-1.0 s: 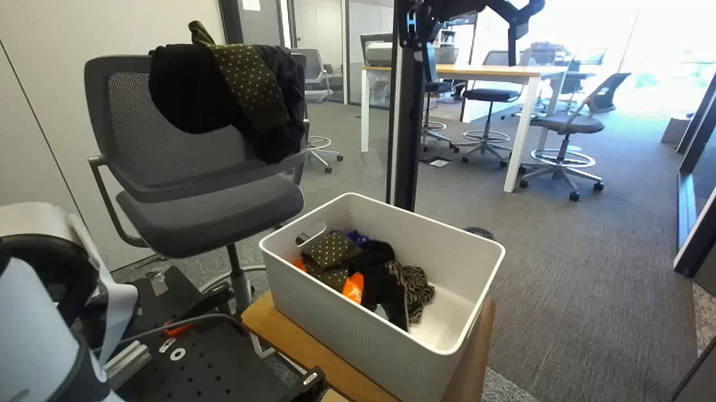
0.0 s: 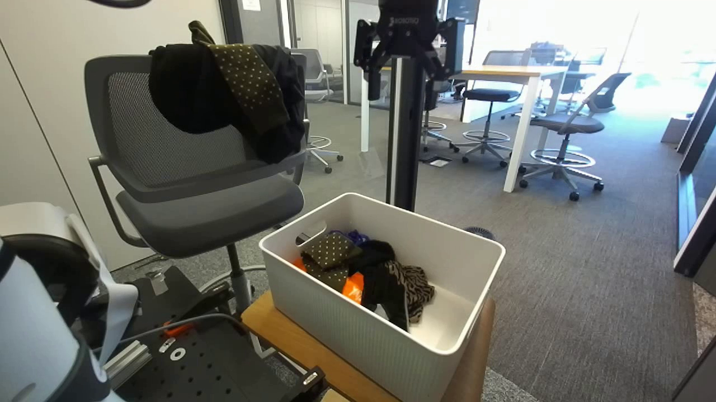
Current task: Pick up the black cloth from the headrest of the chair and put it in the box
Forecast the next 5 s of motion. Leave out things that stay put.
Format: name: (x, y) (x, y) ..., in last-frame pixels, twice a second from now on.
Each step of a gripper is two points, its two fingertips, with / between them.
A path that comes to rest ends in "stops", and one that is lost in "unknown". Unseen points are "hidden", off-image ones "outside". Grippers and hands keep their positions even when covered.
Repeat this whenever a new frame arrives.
black cloth: (195, 88) (195, 88) (195, 88) (195, 88) (191, 87) (180, 85) (172, 85) (164, 86) (155, 87) (167, 91) (200, 88)
black and olive dotted garment: (260, 95) (260, 95) (260, 95) (260, 95) (258, 95) (254, 96) (250, 96) (247, 97) (242, 98) (242, 98) (252, 97)
gripper: (430, 109)/(377, 101) (356, 152)/(328, 130) (301, 172)/(296, 149) (220, 148)/(239, 129) (164, 120)/(198, 110) (144, 113)/(182, 109) (143, 111)/(181, 104) (150, 117)/(168, 110) (158, 116)/(161, 115) (189, 118)/(191, 116) (244, 111)/(246, 109)

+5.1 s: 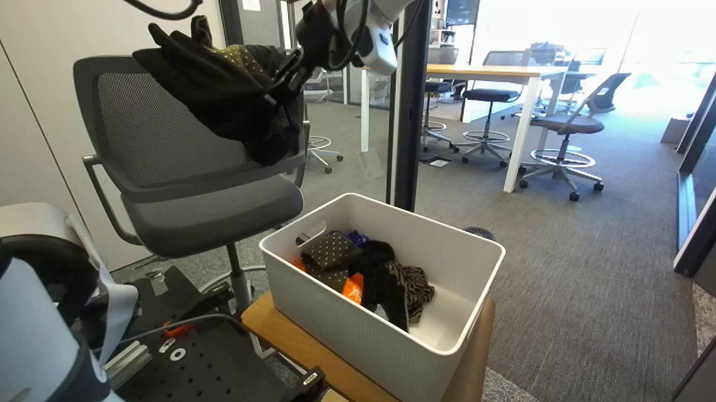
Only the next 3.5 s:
black cloth: (209, 87) (376, 182) (332, 230) (341, 256) (348, 265) (355, 274) stops
gripper: (261, 111)/(262, 109) (342, 119)/(342, 117) (365, 202)/(364, 200) (372, 238)/(372, 235) (384, 241)/(382, 231) (416, 230)/(403, 207) (422, 175)/(393, 163) (387, 116)/(352, 113)

